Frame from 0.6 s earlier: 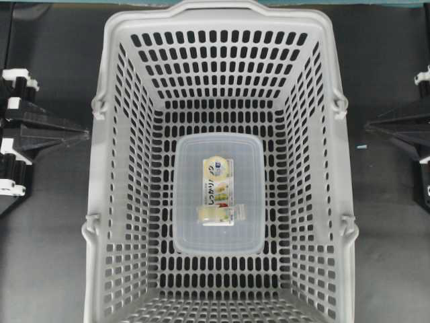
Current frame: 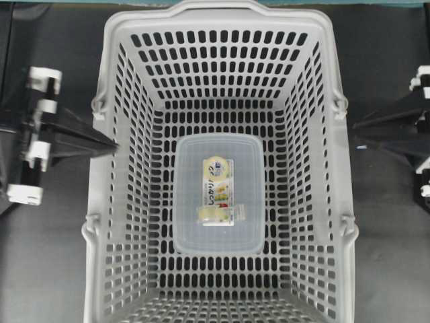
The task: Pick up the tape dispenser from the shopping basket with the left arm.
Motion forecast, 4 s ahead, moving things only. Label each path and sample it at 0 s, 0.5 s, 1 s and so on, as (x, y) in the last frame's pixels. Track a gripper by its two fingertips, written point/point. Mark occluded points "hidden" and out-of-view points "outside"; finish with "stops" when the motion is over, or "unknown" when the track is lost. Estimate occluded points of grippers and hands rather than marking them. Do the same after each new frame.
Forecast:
left black gripper: (118, 145)/(118, 149) (162, 149)/(158, 186) (206, 154)/(199, 223) (214, 155)/(208, 229) (215, 155)/(208, 228) (215, 155)/(209, 227) (217, 156)/(211, 226) stops
right black gripper: (353, 126)/(354, 136) (354, 118)/(356, 144) (354, 111)/(357, 152) stops

